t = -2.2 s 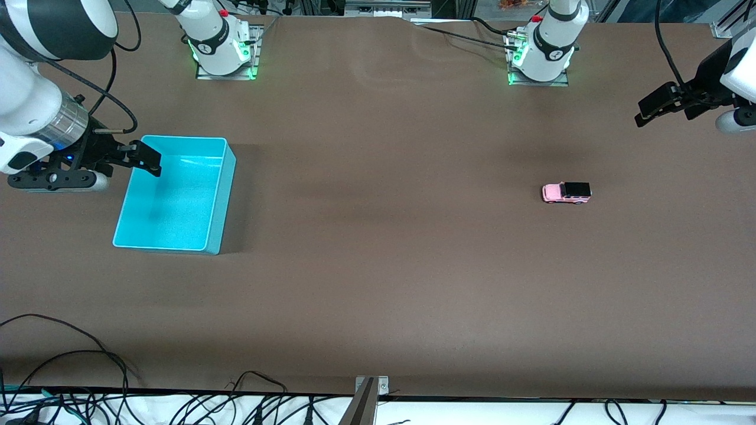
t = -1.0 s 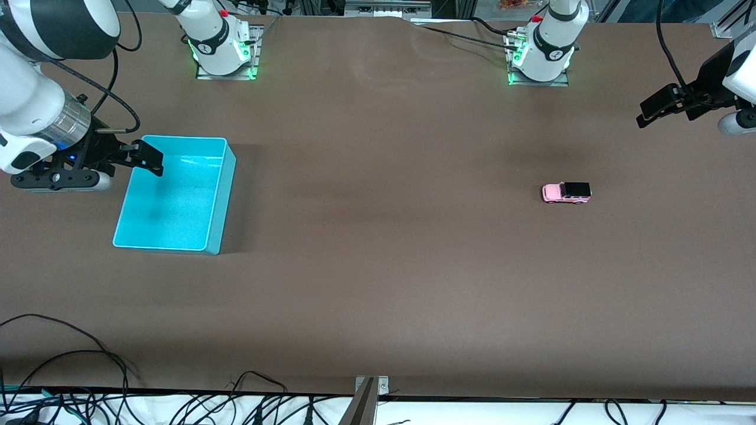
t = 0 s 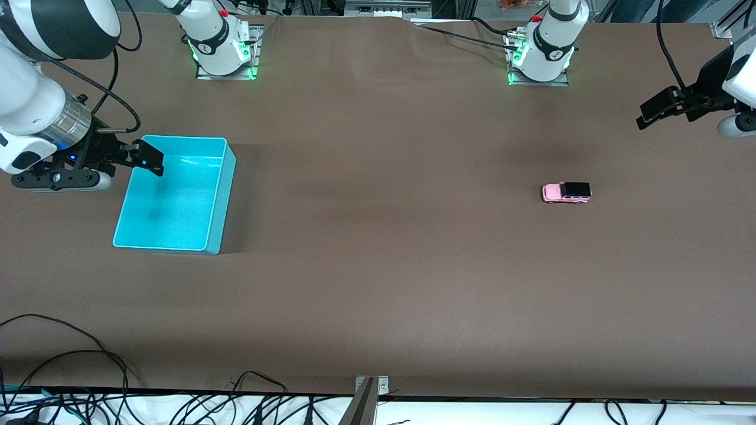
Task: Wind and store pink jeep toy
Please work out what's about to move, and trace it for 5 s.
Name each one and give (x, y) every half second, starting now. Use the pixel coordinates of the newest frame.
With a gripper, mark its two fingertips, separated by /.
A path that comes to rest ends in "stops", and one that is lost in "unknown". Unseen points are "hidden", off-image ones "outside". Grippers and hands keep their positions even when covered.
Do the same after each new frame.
robot's left gripper: (641, 123)/(686, 116) (628, 147)/(671, 140) (594, 179)/(631, 173) (589, 179)/(625, 173) (573, 180)/(607, 174) (561, 181)/(593, 176) (567, 180)/(599, 189) (566, 173)/(589, 194) (567, 174)/(578, 201) (569, 177)/(578, 205) (571, 188)/(576, 203)

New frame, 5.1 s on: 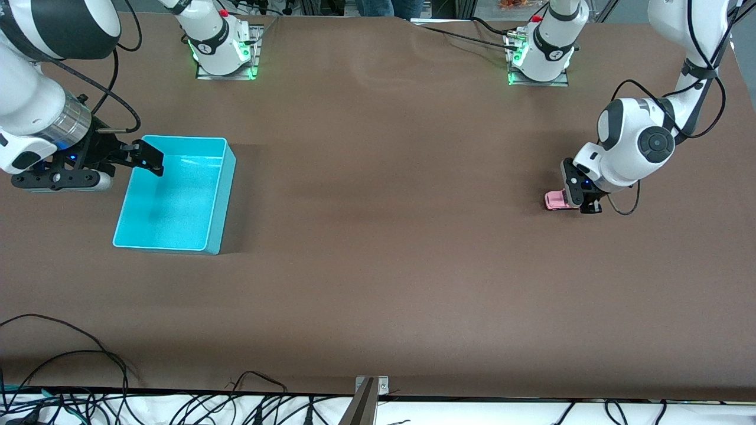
pink toy jeep: (569, 199) (565, 201) (571, 202) (574, 203) (574, 203) (576, 203) (583, 202) (590, 201) (600, 200) (614, 200) (631, 198)
robot's left gripper: (573, 190)/(577, 206) (569, 193)/(571, 208) (574, 193)/(578, 209) (577, 193)/(582, 208) (577, 193)/(582, 208) (577, 193)/(581, 209) (578, 193)/(583, 209) (590, 192)/(594, 208) (603, 192)/(606, 207) (619, 191)/(622, 206) (636, 190)/(640, 205)

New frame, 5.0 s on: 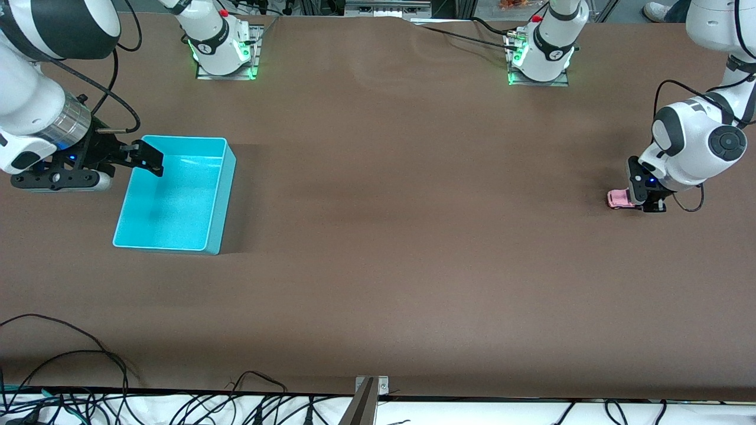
pink toy jeep: (631, 198) (631, 198) (618, 198) (589, 197) (531, 195) (451, 192) (362, 188) (286, 183) (253, 181) stops
robot's left gripper: (636, 190)/(640, 205) (637, 191)/(640, 206) (634, 185)/(639, 213) (635, 186)/(640, 214) (651, 193)/(660, 222) (680, 188)/(694, 218) (680, 184)/(702, 213) (698, 167)/(730, 199) (699, 151)/(741, 180) (710, 110)/outside (675, 106)/(728, 111)
robot's right gripper: (115, 173)/(159, 172) (115, 173)/(159, 172) (115, 173)/(159, 172) (115, 173)/(159, 172) (115, 173)/(159, 172) (115, 173)/(159, 172) (115, 173)/(159, 172) (115, 173)/(159, 173) (114, 174)/(158, 174) (126, 182)/(169, 179) (173, 192)/(210, 171)

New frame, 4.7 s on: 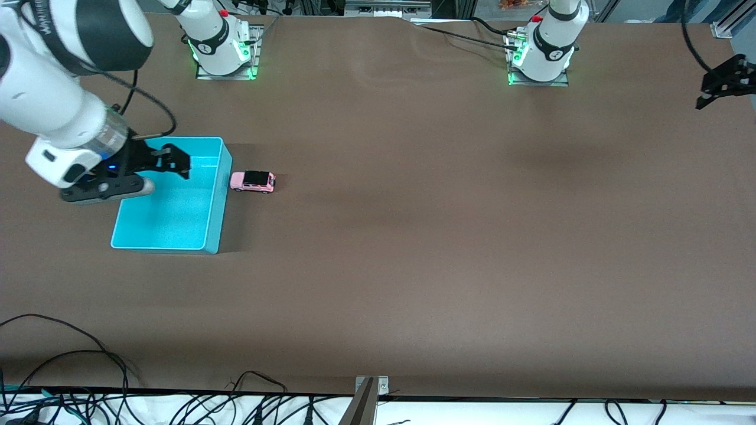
pink toy jeep: (253, 181) (253, 181) (253, 181) (253, 181) (253, 181) (253, 181) (253, 182) (251, 184) (243, 192) (224, 198) (168, 194)
robot's left gripper: (700, 104)/(755, 118) (664, 106)/(716, 108) (655, 105)/(706, 107) (642, 106)/(693, 106) (634, 106)/(686, 107) (632, 108)/(682, 109) (633, 110)/(683, 111) (632, 111)/(682, 113) (637, 115)/(687, 118) stops
robot's right gripper: (142, 182)/(186, 175) (189, 205)/(216, 175) (231, 201)/(242, 169) (252, 190)/(259, 160) (254, 188)/(259, 159) (247, 193)/(252, 165) (251, 193)/(255, 170) (253, 189)/(255, 175) (258, 197)/(260, 181) (221, 206)/(224, 188) (164, 201)/(167, 183)

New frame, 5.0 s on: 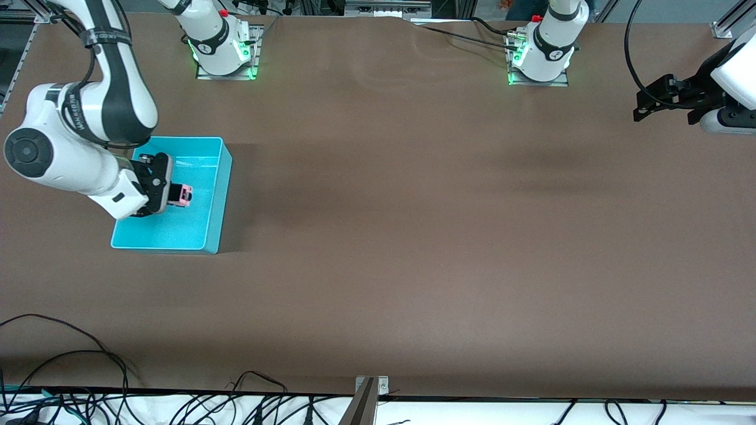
pink toy jeep: (168, 194) (175, 188) (181, 183) stops
robot's right gripper: (164, 201)/(167, 183) (174, 192)/(176, 176) (178, 190)/(180, 174) (173, 202)/(177, 174) (148, 223)/(160, 188) (122, 209)/(158, 186) (110, 203)/(153, 194) (107, 198)/(151, 191) (96, 193)/(141, 192) (73, 178)/(117, 181) (74, 178)/(118, 181)

